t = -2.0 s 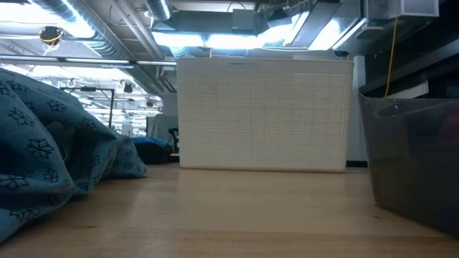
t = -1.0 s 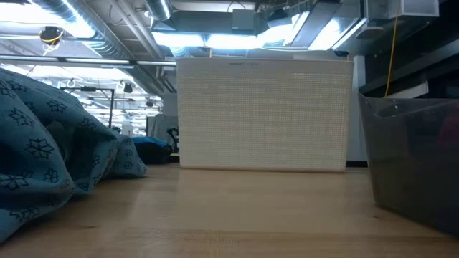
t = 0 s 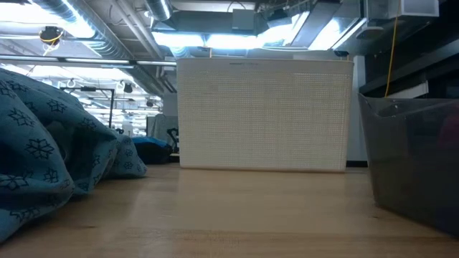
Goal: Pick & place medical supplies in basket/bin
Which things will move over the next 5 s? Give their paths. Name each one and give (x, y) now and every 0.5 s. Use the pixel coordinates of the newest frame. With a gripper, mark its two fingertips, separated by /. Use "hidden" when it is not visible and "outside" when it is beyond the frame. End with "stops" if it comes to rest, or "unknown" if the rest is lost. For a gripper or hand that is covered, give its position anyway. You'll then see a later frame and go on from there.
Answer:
left gripper: outside outside outside outside outside (82, 0)/(77, 16) outside outside outside (118, 6)/(91, 49) (115, 36)/(82, 67)
right gripper: outside outside outside outside outside (393, 0)/(398, 17) (381, 0)/(385, 16) (364, 0)/(375, 26) (343, 0)/(366, 33) (321, 0)/(356, 39) (278, 16)/(332, 35)

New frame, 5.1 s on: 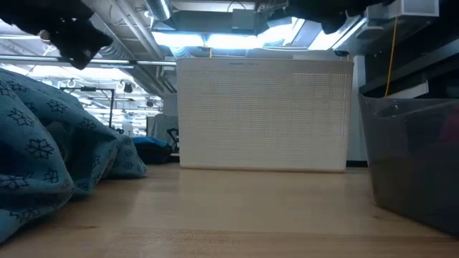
blue snowflake-patterned hospital gown: (52, 147) (52, 147) (52, 145) (47, 138) (47, 133) (52, 139) (55, 139) (58, 140) (64, 145) (67, 135) (68, 116)
left gripper: (113, 41)/(80, 70) (48, 62)/(18, 82) (11, 56)/(0, 77) outside outside outside outside outside outside (47, 123)/(29, 130) (57, 100)/(39, 107)
right gripper: (269, 19)/(327, 34) (268, 19)/(323, 38) (258, 7)/(290, 27) (252, 0)/(268, 25) (182, 0)/(189, 37) (65, 63)/(100, 94) (51, 70)/(94, 100) (44, 77)/(93, 108) (73, 96)/(106, 130) (90, 116)/(107, 134) (90, 102)/(103, 113)

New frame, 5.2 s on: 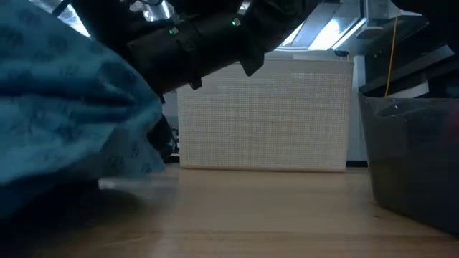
blue snowflake-patterned hospital gown: (69, 109) (71, 91) (78, 76) (103, 55) (137, 24) (165, 18) (193, 18) (220, 18) (243, 25) (261, 35) (265, 49)
left gripper: (61, 90)/(43, 97) (70, 52)/(52, 59) (75, 18)/(61, 25) outside outside outside outside outside outside (251, 23)/(247, 30) (251, 49)/(246, 55)
right gripper: (90, 93)/(102, 104) (91, 57)/(102, 66) (97, 21)/(106, 29) outside outside outside outside outside outside outside (275, 17)/(283, 19)

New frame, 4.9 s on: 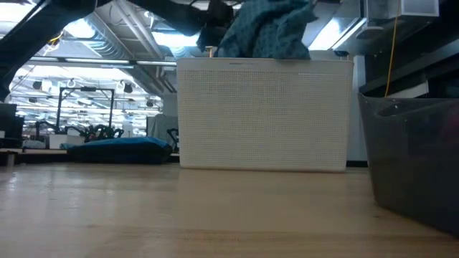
blue snowflake-patterned hospital gown: (265, 44) (264, 66) hidden hidden hidden hidden hidden hidden hidden hidden hidden
left gripper: (252, 44)/(247, 50) (247, 68)/(242, 73) (247, 76)/(235, 82) (246, 84)/(229, 91) (233, 77)/(214, 83) outside outside outside outside outside outside
right gripper: (276, 11)/(283, 13) (271, 42)/(280, 43) (275, 60)/(286, 61) (279, 79)/(291, 79) (269, 85)/(288, 85) (267, 90)/(284, 90) (264, 95)/(280, 95) (262, 100)/(276, 100) (267, 92)/(282, 91) (273, 83)/(289, 82) (270, 58)/(282, 59)

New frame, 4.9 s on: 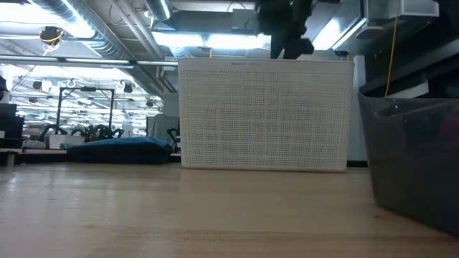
right gripper: (273, 63)/(287, 63) (257, 39)/(263, 42) (255, 58)/(297, 49) (257, 77)/(290, 70) (257, 102)/(281, 99) (253, 108)/(274, 106) (242, 95)/(264, 93) (232, 78)/(264, 73) (227, 69)/(264, 60) (226, 67)/(264, 57) (235, 75)/(274, 63)

